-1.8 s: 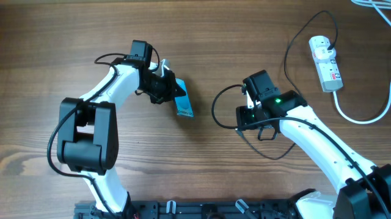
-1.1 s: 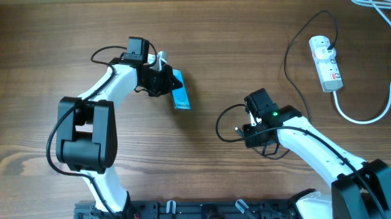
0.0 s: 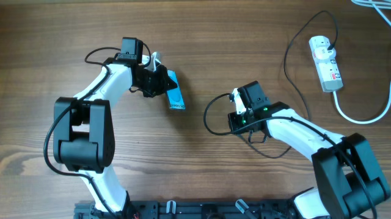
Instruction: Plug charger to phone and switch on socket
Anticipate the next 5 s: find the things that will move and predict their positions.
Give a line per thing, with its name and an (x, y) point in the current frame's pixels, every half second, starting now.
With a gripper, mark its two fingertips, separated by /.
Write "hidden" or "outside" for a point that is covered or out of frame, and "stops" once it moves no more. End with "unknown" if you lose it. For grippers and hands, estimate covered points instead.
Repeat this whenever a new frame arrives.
blue-screen Galaxy phone: (175, 90) (175, 90) (175, 90) (175, 90) (175, 88) (177, 85) (177, 83) (177, 83) (177, 83) (177, 83) (182, 71)
black charging cable: (294, 87) (294, 87) (294, 86) (294, 86) (294, 86) (294, 86) (295, 86) (297, 86) (296, 87) (295, 87) (282, 85)
robot's left gripper: (176, 87)/(176, 86) (176, 87)/(176, 86) (176, 87)/(176, 86) (176, 87)/(176, 86) (176, 87)/(176, 86) (176, 87)/(176, 86) (181, 80)/(181, 79) (181, 80)/(181, 80) (181, 80)/(181, 80) (181, 80)/(181, 80) (188, 64)/(188, 64)
robot's right gripper: (231, 125)/(234, 124) (237, 137)/(245, 135) (239, 133)/(240, 133) (240, 130)/(247, 128) (238, 129)/(244, 127) (238, 128)/(238, 128) (247, 133)/(248, 132) (244, 132)/(248, 130) (243, 130)/(248, 128) (244, 130)/(244, 130) (218, 120)/(218, 120)

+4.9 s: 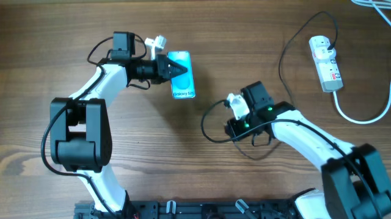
blue-screen Galaxy phone: (181, 75) (182, 58) (188, 41) (193, 41) (195, 43) (197, 44) (198, 45) (199, 45) (196, 45) stops
black charging cable: (286, 87) (268, 79) (266, 77) stops
robot's left gripper: (186, 70)/(187, 70) (188, 52)/(188, 51) (196, 36)/(196, 35) (199, 36)/(199, 35) (203, 39)/(203, 38) (203, 39)/(203, 38) (205, 39)/(205, 39) (204, 39)/(204, 39) stops
robot's right gripper: (226, 131)/(226, 130) (203, 103)/(203, 102) (200, 92)/(200, 92) (200, 92)/(200, 92) (200, 84)/(200, 84) stops

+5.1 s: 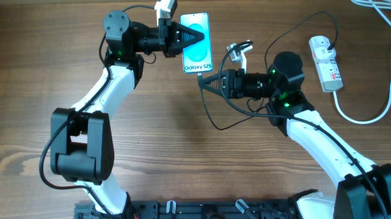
robot's right gripper: (200, 83)/(200, 83) (200, 83)/(200, 83) (200, 83)/(200, 83) (200, 84)/(200, 84) (199, 84)/(199, 84) (199, 83)/(199, 83) (199, 83)/(199, 83) (199, 81)/(199, 81) (199, 81)/(199, 81) (198, 81)/(198, 81) (200, 73)/(201, 76)

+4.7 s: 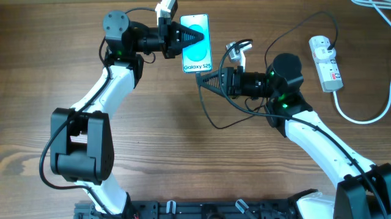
blue-screen Galaxy phone: (196, 43) (202, 52) (202, 49) (200, 46) (201, 47) (201, 47) (202, 50) (204, 55) (205, 56) (208, 63) (204, 78)
black charging cable: (265, 74) (265, 78) (265, 77) (265, 75) (265, 75) (265, 76) (265, 76) (264, 79) (264, 79) (264, 80) (265, 84)
robot's left gripper: (203, 38)/(203, 38) (209, 47)/(209, 46) (209, 43)/(209, 43) (208, 42)/(208, 41) (208, 42)/(208, 42) (208, 42)/(208, 42) (212, 50)/(212, 50) (212, 52)/(212, 52) (212, 54)/(211, 51) (187, 44)/(185, 36) (162, 40)/(158, 27)
robot's right gripper: (198, 80)/(198, 80) (202, 74)/(203, 76) (198, 94)/(197, 93) (196, 90)/(196, 90) (196, 90)/(196, 90) (197, 89)/(197, 89) (203, 75)/(205, 79) (204, 76)/(205, 76) (204, 76)/(204, 76) (206, 81)/(206, 81) (207, 92)/(208, 92)

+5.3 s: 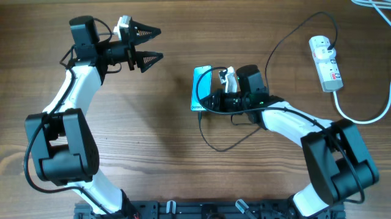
robot's right gripper: (202, 102)/(202, 102) (204, 103)/(204, 103) (200, 104)/(201, 104) (197, 103)/(200, 103) (194, 102)/(202, 103) (195, 100)/(205, 101) (195, 99)/(210, 100) (198, 99)/(213, 100) (216, 97)/(241, 99) (243, 95)/(272, 103) (249, 98)/(273, 108)

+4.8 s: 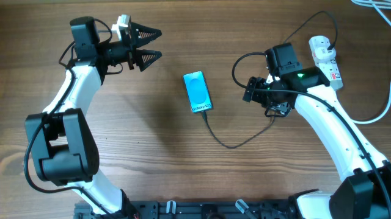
robot's right gripper: (246, 95)/(269, 104) (252, 97)/(279, 110) (285, 92)/(310, 111) (330, 90)/(354, 113) (348, 62)/(374, 81) (340, 64)/(366, 79) (343, 60)/(364, 77) (337, 62)/(357, 78) (336, 62)/(357, 77) (333, 59)/(356, 73) (332, 62)/(355, 76)

